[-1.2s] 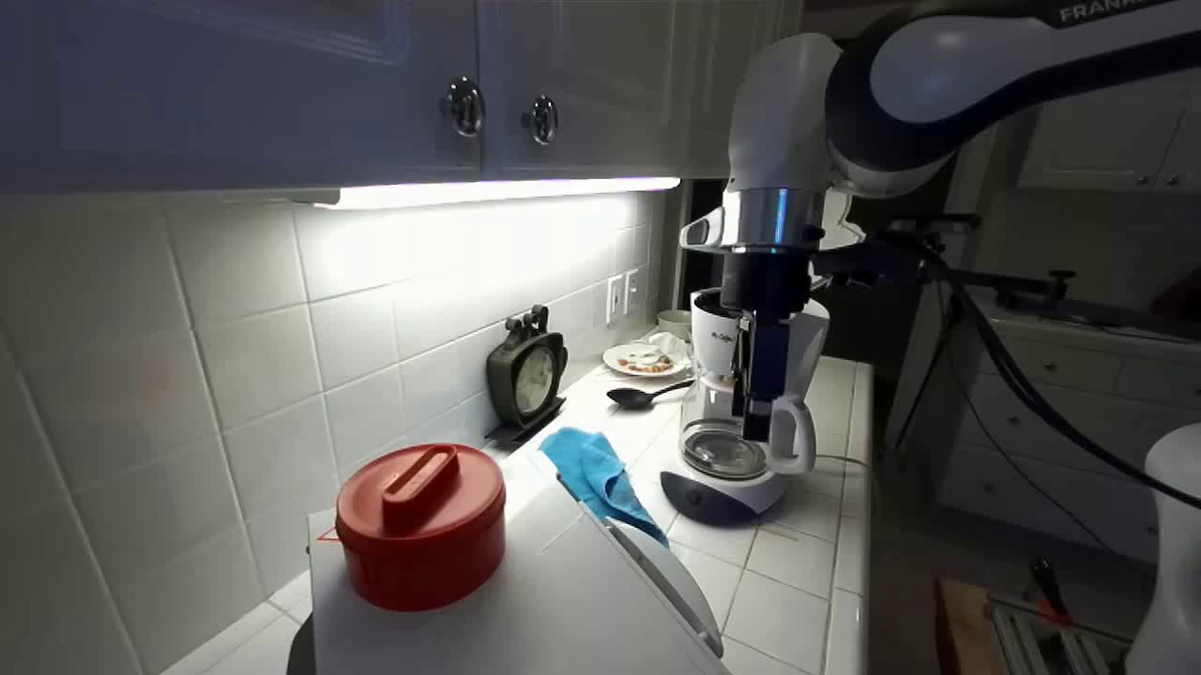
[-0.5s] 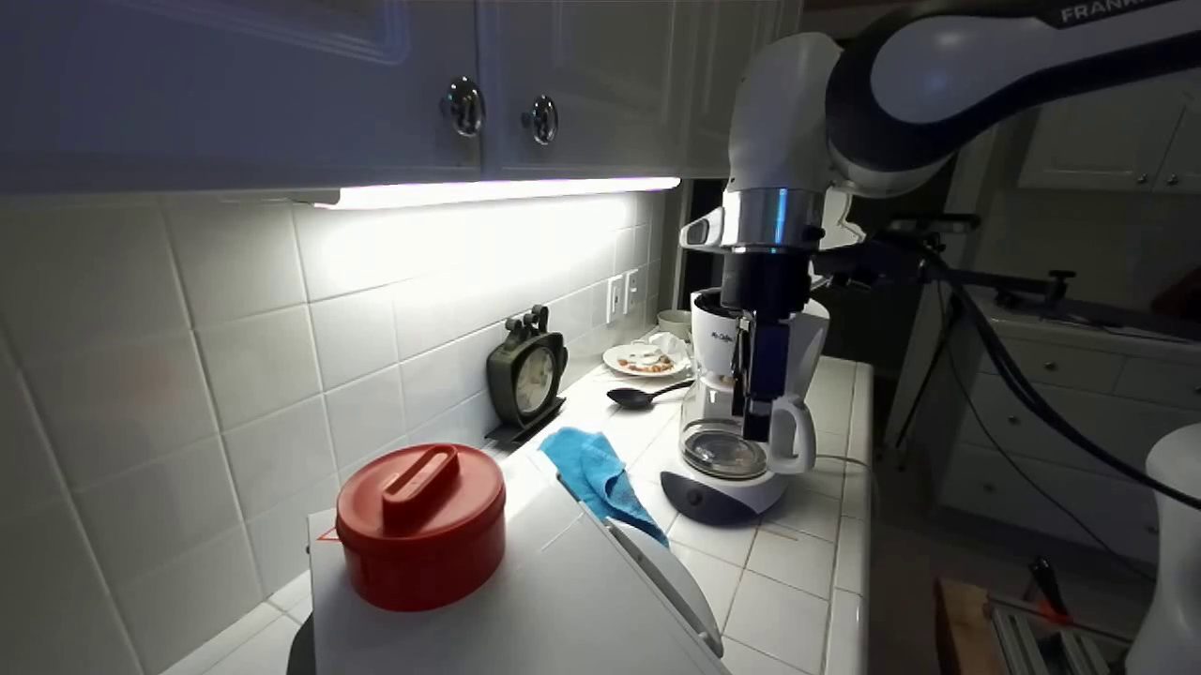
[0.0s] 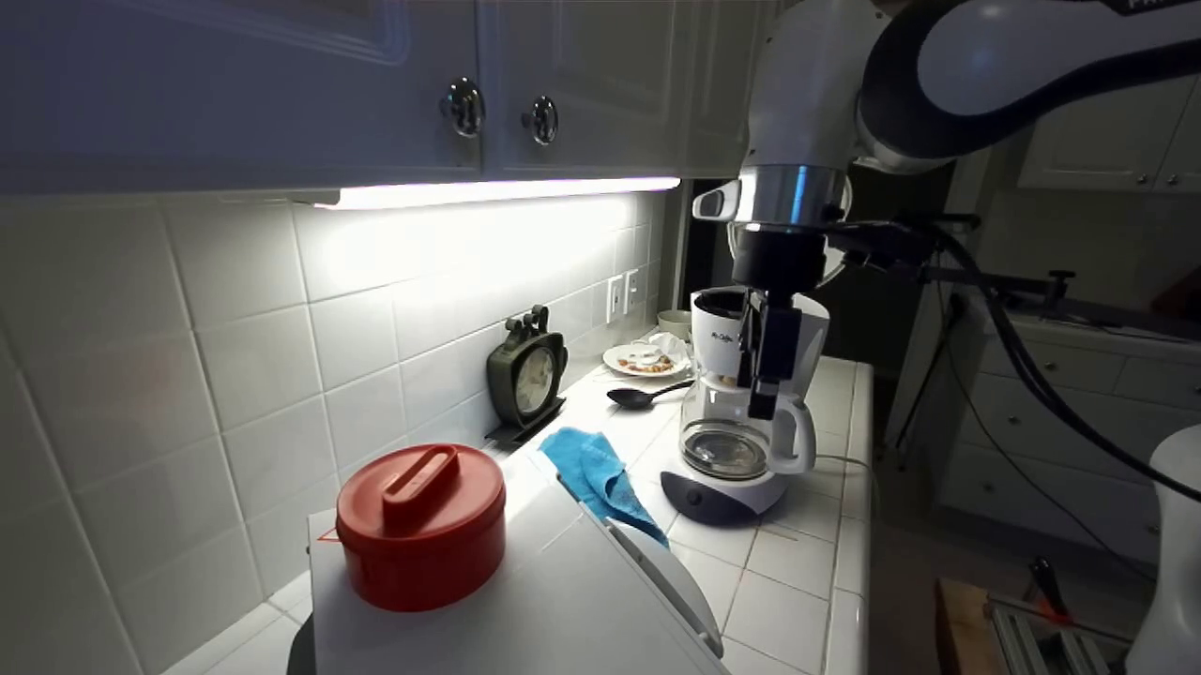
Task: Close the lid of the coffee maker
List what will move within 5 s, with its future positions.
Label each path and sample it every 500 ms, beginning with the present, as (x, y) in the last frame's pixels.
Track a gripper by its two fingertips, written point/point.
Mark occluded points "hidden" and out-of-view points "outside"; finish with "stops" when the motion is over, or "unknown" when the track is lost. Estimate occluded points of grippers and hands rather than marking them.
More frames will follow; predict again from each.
gripper: (747, 386)/(758, 415) (759, 346)/(767, 379) (771, 306)/(775, 338) (782, 287)/(785, 316) (819, 255)/(817, 286) (830, 239)/(824, 272) (837, 240)/(829, 271) (867, 222)/(853, 253) (887, 210)/(871, 238) (886, 199)/(873, 223) (883, 204)/(868, 224)

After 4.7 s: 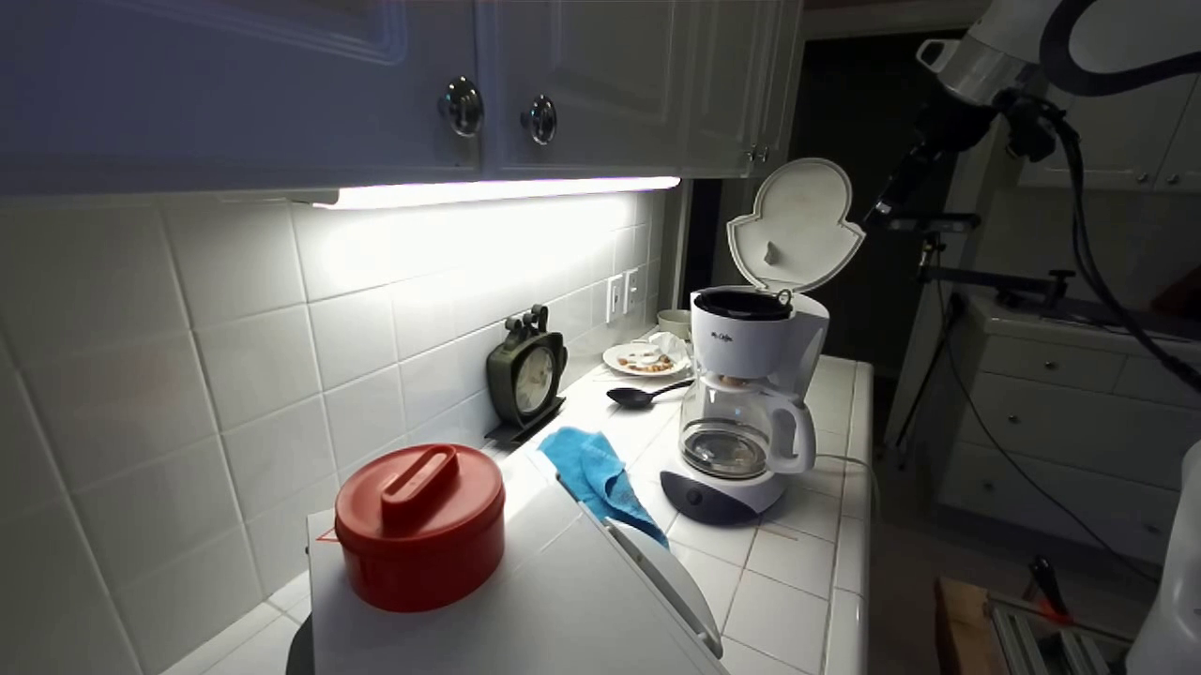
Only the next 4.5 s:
white coffee maker lid: (796, 227) (796, 227) (796, 227) (796, 227) (789, 228) (781, 230) (772, 232) (768, 249) (764, 269) (760, 287)
gripper: (885, 202)/(870, 223) (884, 203)/(869, 223) (885, 203)/(869, 222) (876, 197)/(859, 215) (844, 201)/(828, 213) (808, 202)/(799, 206) (790, 213)/(790, 212) (788, 224)/(799, 220) (790, 221)/(810, 216) (802, 214)/(803, 214)

